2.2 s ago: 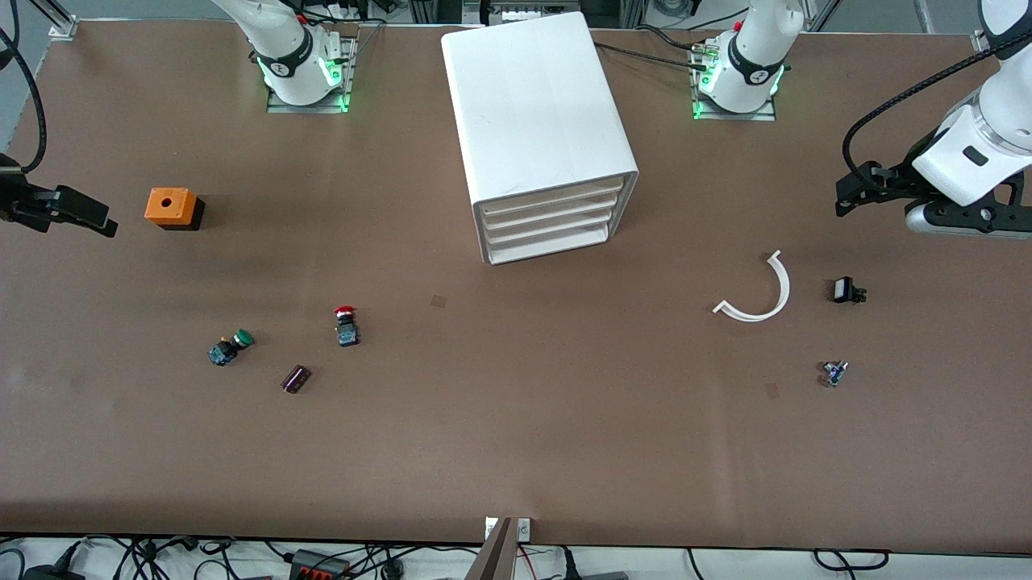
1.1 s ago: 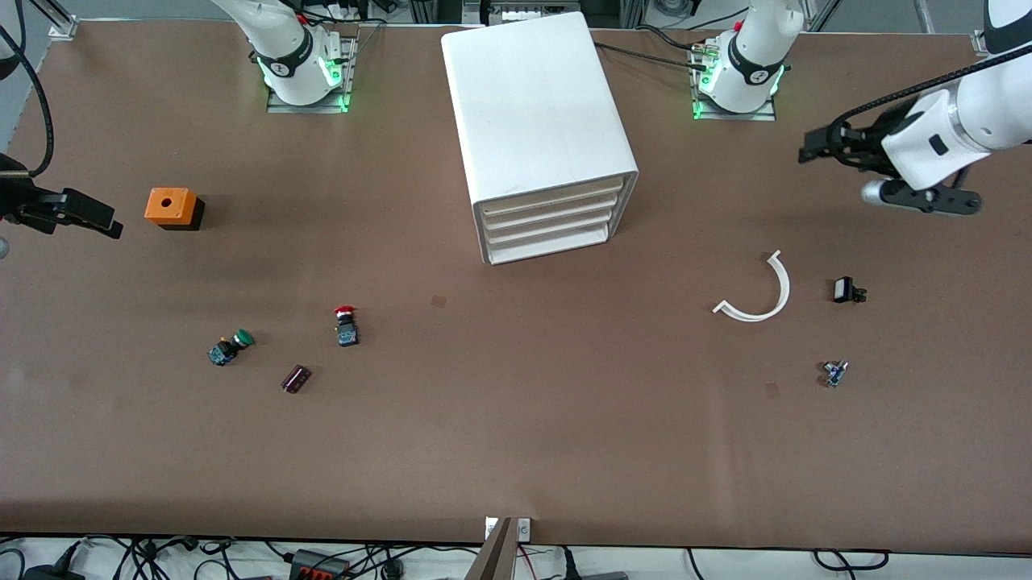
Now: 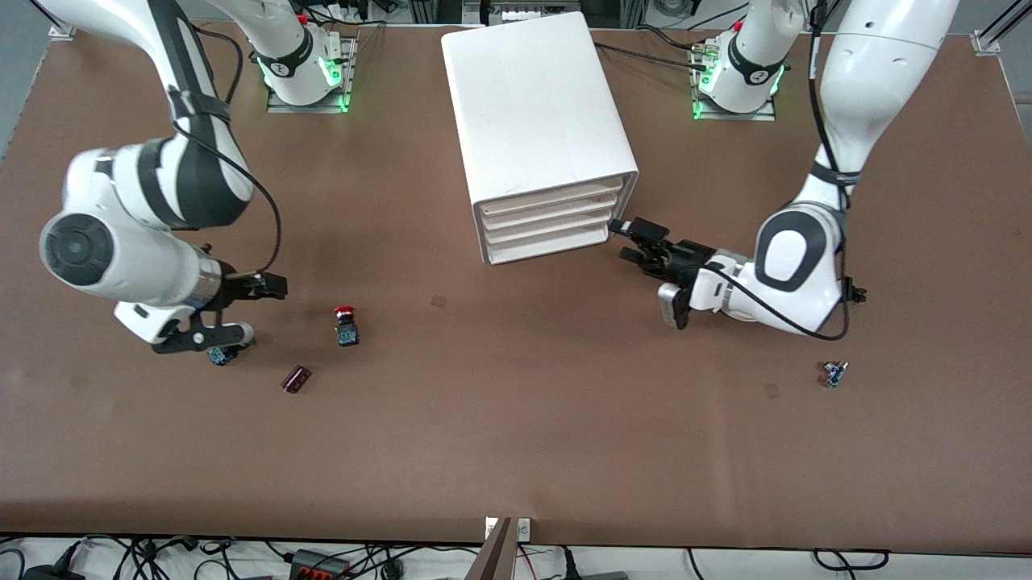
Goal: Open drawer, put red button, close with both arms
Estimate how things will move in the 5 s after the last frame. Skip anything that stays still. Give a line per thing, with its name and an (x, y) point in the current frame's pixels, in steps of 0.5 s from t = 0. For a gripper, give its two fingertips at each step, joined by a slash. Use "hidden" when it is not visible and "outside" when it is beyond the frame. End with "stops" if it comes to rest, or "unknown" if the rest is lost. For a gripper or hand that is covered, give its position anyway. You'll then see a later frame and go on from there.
red push button: (345, 325) (345, 325) (345, 325) (345, 325) hidden hidden (448, 323) (562, 277) hidden hidden (575, 267)
white drawer: (540, 147) (540, 147) (540, 147) (544, 161) (556, 207) (568, 248) stops
robot's left gripper: (611, 224)/(621, 250) (578, 214)/(584, 244) (575, 204)/(578, 225) (573, 208)/(573, 214) (598, 267)/(598, 272) (609, 293)/(610, 310) (679, 270)/(690, 305) (760, 294)/(795, 335) (796, 334)/(848, 373) (774, 341)/(831, 353) (763, 340)/(819, 346)
robot's right gripper: (224, 300)/(276, 293) (307, 332)/(352, 320) (319, 332)/(361, 321) (326, 330)/(360, 321) (335, 331)/(353, 326) (344, 366)/(364, 359) (432, 316)/(454, 305) (544, 278)/(563, 264) (551, 266)/(569, 255) stops

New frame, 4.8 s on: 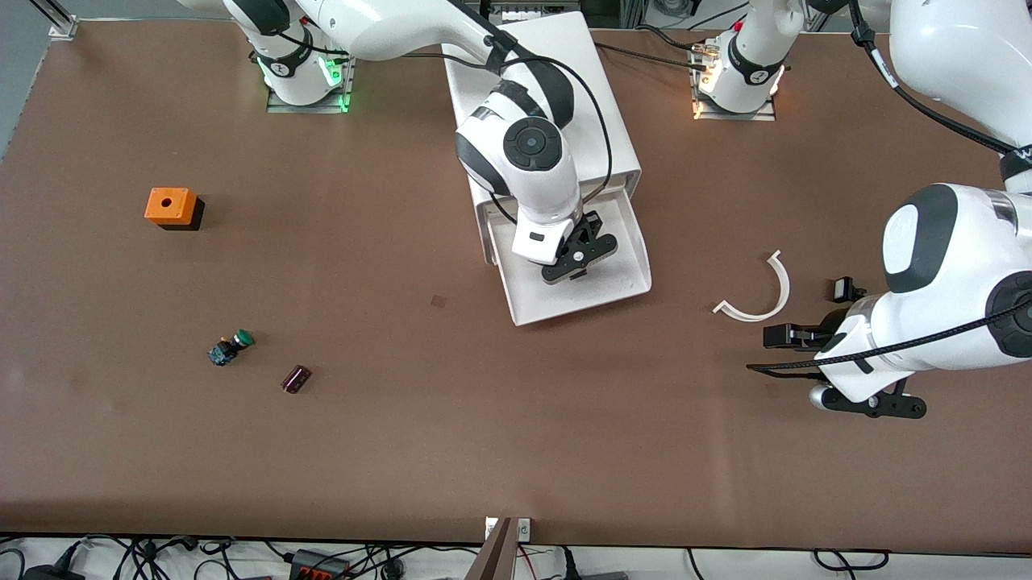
white drawer: (568, 248) (568, 248) (568, 248) (568, 248) (568, 248) (564, 233) (557, 207) (550, 180) (542, 152) stops
robot's left gripper: (767, 341)/(823, 347) (759, 339)/(815, 345) (758, 337)/(814, 342) (750, 324)/(806, 328) (664, 330)/(714, 325) (587, 342)/(632, 335) (551, 308)/(595, 303) (539, 273)/(583, 267) (529, 237)/(573, 230) (527, 230)/(571, 222) (542, 258)/(588, 251)
robot's right gripper: (558, 262)/(576, 253) (548, 268)/(580, 253) (534, 283)/(584, 264) (341, 335)/(400, 325) (160, 352)/(217, 355) (130, 313)/(188, 320) (53, 256)/(116, 262) (50, 240)/(115, 244) (65, 226)/(130, 227) stops

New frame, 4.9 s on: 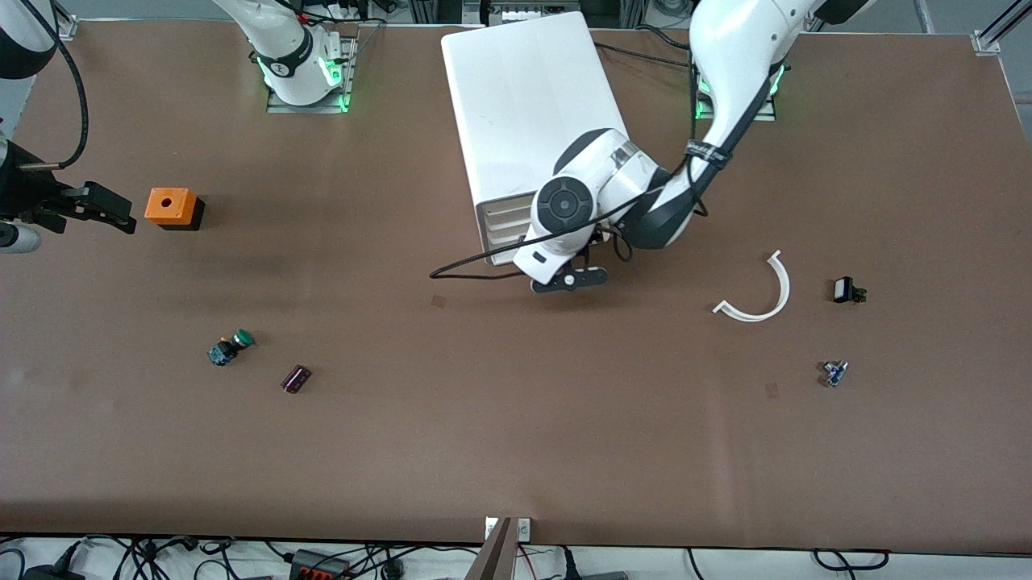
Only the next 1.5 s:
robot's left gripper: (534, 245)/(579, 238) (645, 310)/(697, 302) (769, 267)/(831, 270) (846, 222)/(907, 227)

